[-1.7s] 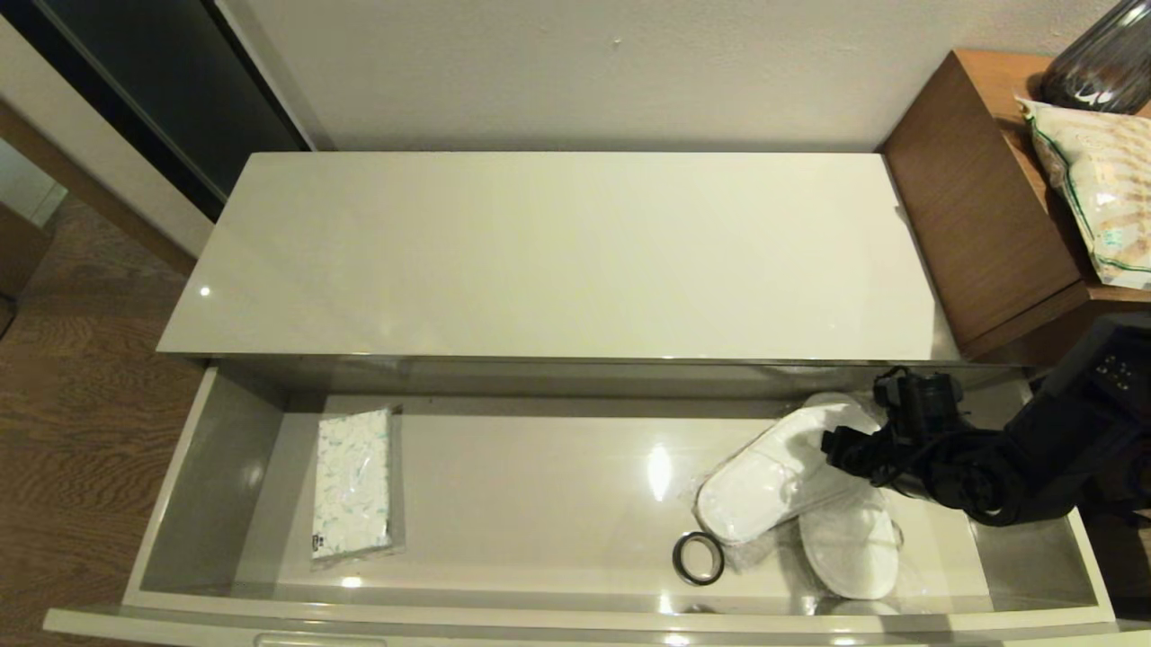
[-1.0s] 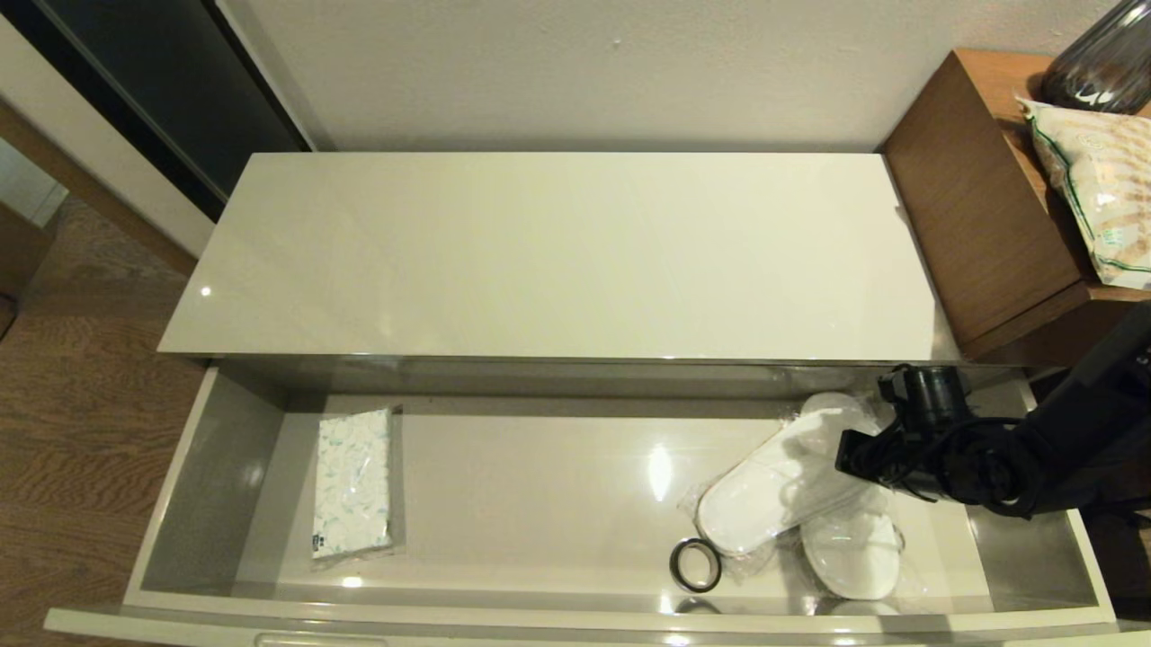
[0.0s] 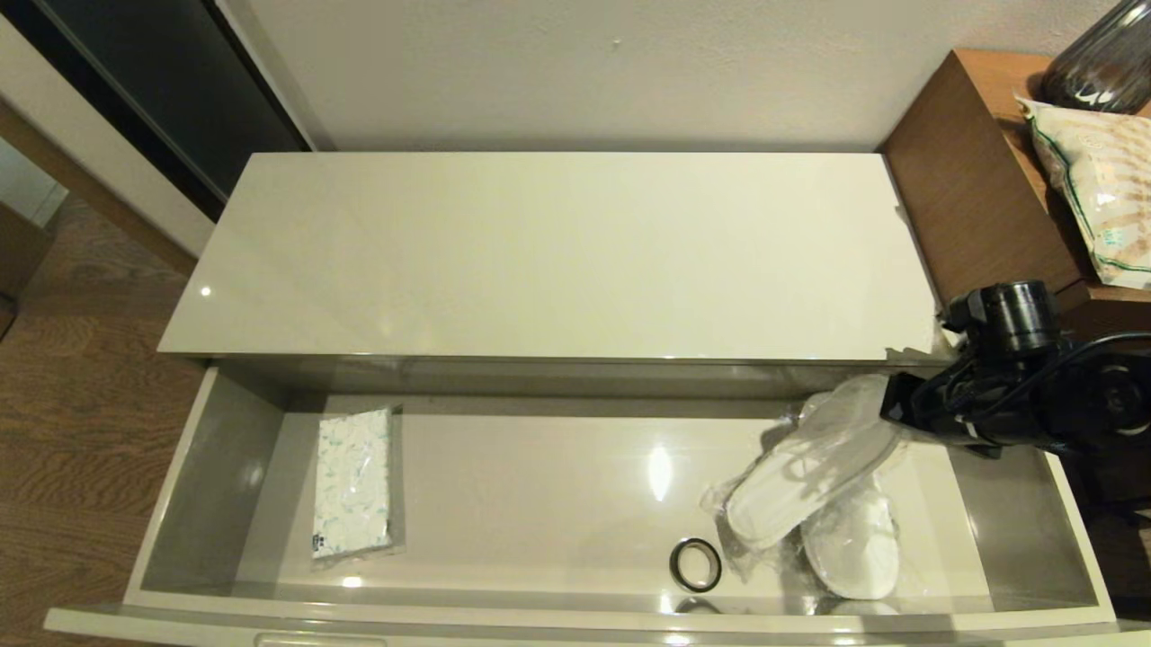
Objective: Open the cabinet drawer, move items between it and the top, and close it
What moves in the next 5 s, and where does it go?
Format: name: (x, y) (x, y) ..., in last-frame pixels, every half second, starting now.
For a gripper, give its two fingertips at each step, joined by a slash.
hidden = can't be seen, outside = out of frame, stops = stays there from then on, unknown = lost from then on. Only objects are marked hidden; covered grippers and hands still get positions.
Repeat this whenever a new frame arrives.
white slippers in plastic wrap: (817, 462) (834, 465) (847, 465) (861, 382) (829, 286) (837, 282) (824, 287) stops
robot's right gripper: (876, 422)/(890, 427) (897, 414)/(911, 419) (920, 413)/(934, 418) (942, 350)/(956, 356) (906, 209)/(917, 214) (888, 261)/(904, 266) (886, 229)/(946, 248) (944, 169)/(1031, 201) (1110, 284)/(1113, 285) outside outside

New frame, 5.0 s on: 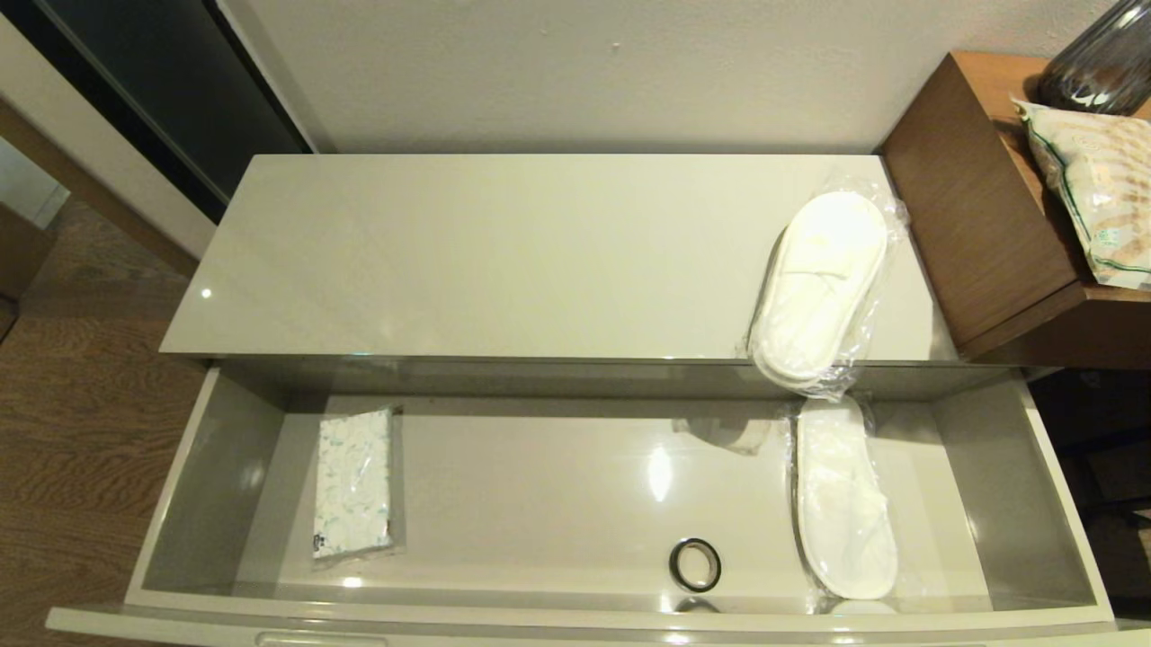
glossy cabinet drawer: (619, 500) (619, 500) (619, 500) (619, 500) (619, 500) (619, 500) (619, 490) (619, 453) (619, 415) (619, 382) (619, 367)
black tape roll: (696, 564) (696, 564) (696, 564) (696, 564) (696, 564) (696, 564) (695, 551) (691, 502) (687, 454) (683, 415) (682, 399)
robot's right gripper: outside outside outside outside outside outside outside (891, 634)/(893, 636) (910, 483)/(913, 485) (925, 481)/(928, 483) (911, 417)/(914, 419)

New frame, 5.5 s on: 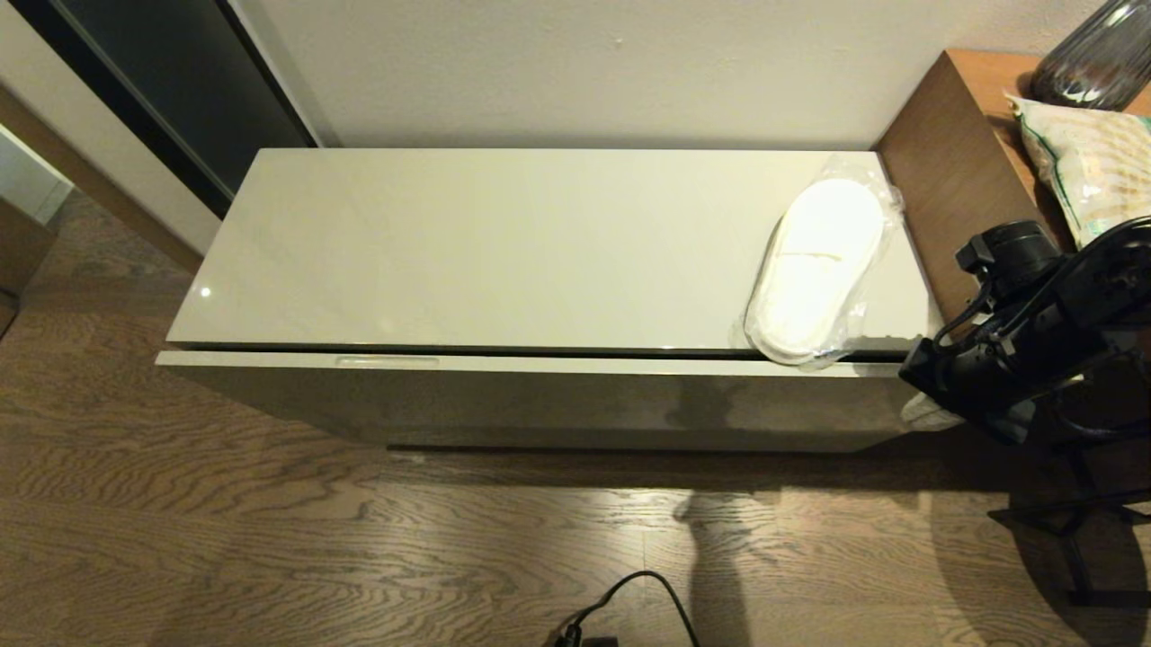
robot's right gripper: (921, 400)/(923, 401) (927, 394)/(929, 396) (935, 398)/(937, 399) (1082, 323)/(1085, 325) outside outside stops

